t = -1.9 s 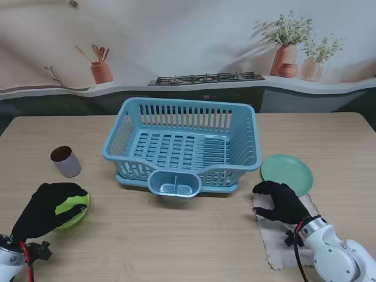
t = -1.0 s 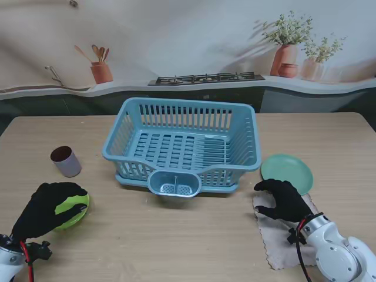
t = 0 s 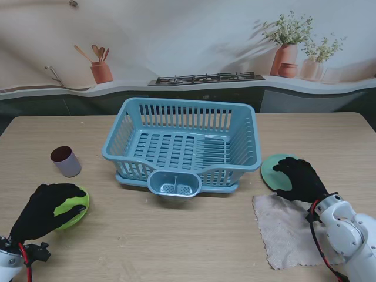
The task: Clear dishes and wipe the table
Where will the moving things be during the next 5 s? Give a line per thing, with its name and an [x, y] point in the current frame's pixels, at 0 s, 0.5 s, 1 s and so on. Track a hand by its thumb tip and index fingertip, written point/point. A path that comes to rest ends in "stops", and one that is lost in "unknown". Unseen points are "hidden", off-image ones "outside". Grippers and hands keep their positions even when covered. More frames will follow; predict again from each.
teal plate: [287, 175] [287, 175] [288, 174] [288, 172] [289, 168] [290, 165] [291, 161] [290, 153] [280, 141] [268, 127] [253, 116]
right black-gloved robot hand: [275, 192]/[273, 168] [271, 188]/[273, 165] [270, 190]/[273, 167] [273, 191]/[274, 170] [278, 186]/[274, 168] [283, 177]/[277, 163] [286, 168]/[280, 157] [287, 158]/[283, 147] [281, 145]/[277, 135] [273, 130]/[268, 121] [262, 119]/[258, 109]

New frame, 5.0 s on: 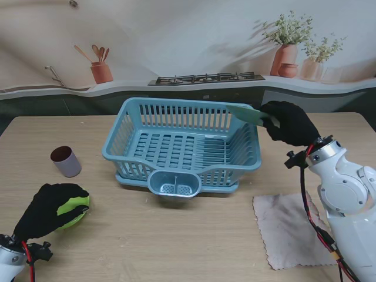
teal plate: [253, 116] [221, 127] [209, 144] [209, 150] [207, 154] [206, 155] [208, 159] [209, 163] stops
right black-gloved robot hand: [262, 119]/[258, 109] [230, 128]/[224, 119] [217, 143]/[211, 133] [211, 147]/[206, 137] [205, 149]/[201, 139] [202, 149]/[198, 140] [203, 153]/[198, 145] [205, 157]/[199, 150] [209, 154]/[203, 149] [220, 146]/[213, 140] [238, 134]/[232, 127]

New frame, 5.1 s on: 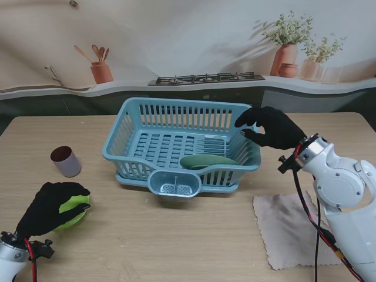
left black-gloved robot hand: [89, 206]/[89, 193] [89, 206]/[89, 193] [89, 207]/[89, 193] [89, 207]/[89, 194] [89, 207]/[89, 194] [88, 206]/[88, 193] [77, 213]/[76, 197] [75, 215]/[70, 197] [77, 215]/[70, 196] [84, 218]/[74, 200] [85, 217]/[76, 202]
right black-gloved robot hand: [241, 132]/[236, 125] [261, 129]/[256, 123] [269, 141]/[264, 135] [267, 157]/[264, 149] [263, 168]/[263, 158] [262, 173]/[263, 162] [265, 172]/[266, 161] [265, 172]/[266, 161] [264, 173]/[265, 162] stops

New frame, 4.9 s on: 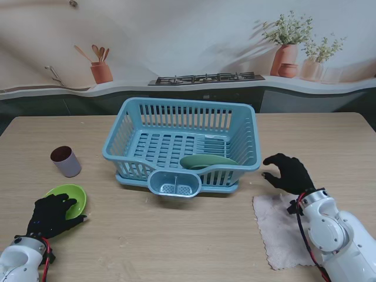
lime green bowl: [63, 206] [59, 203] [56, 198] [54, 192] [56, 181] [62, 163] [68, 146] [85, 127] [110, 116] [139, 117] [155, 118]
left black-gloved robot hand: [86, 217]/[76, 202] [81, 216]/[75, 203] [78, 211]/[74, 199] [78, 204]/[73, 192] [80, 192]/[74, 180] [84, 175]/[78, 162] [88, 159]/[82, 145] [101, 142]/[96, 126] [125, 129]/[121, 112] [153, 128]/[152, 110] [171, 125]/[170, 110]

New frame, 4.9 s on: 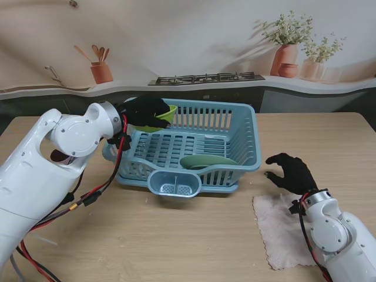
lime green bowl: [154, 118] [159, 119] [164, 122] [168, 127] [172, 133] [175, 135] [181, 137] [186, 139] [192, 139] [195, 143] [196, 145]
left black-gloved robot hand: [170, 125]/[169, 109] [177, 125]/[176, 111] [182, 127]/[181, 113] [187, 131]/[185, 117] [192, 136]/[190, 122] [195, 137]/[192, 124] [199, 139]/[196, 127] [201, 141]/[199, 129] [203, 143]/[201, 132] [202, 141]/[203, 136] [201, 136]/[203, 132]

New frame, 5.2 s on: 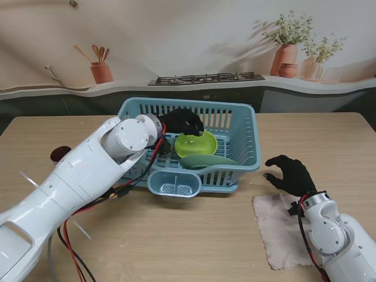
left black-gloved robot hand: [201, 134]/[203, 129] [190, 129]/[193, 124] [169, 126]/[173, 121] [141, 124]/[145, 117] [115, 122]/[119, 115] [97, 127]/[100, 119] [87, 139]/[89, 128] [83, 151]/[84, 139] [79, 165]/[78, 149] [77, 173]/[75, 155] [77, 173]/[75, 155]
right black-gloved robot hand: [264, 175]/[266, 164] [264, 175]/[265, 164] [263, 176]/[264, 165] [261, 177]/[262, 166] [261, 177]/[261, 167] [260, 178]/[261, 168] [259, 178]/[260, 168] [258, 179]/[260, 169] [258, 180]/[259, 170] stops

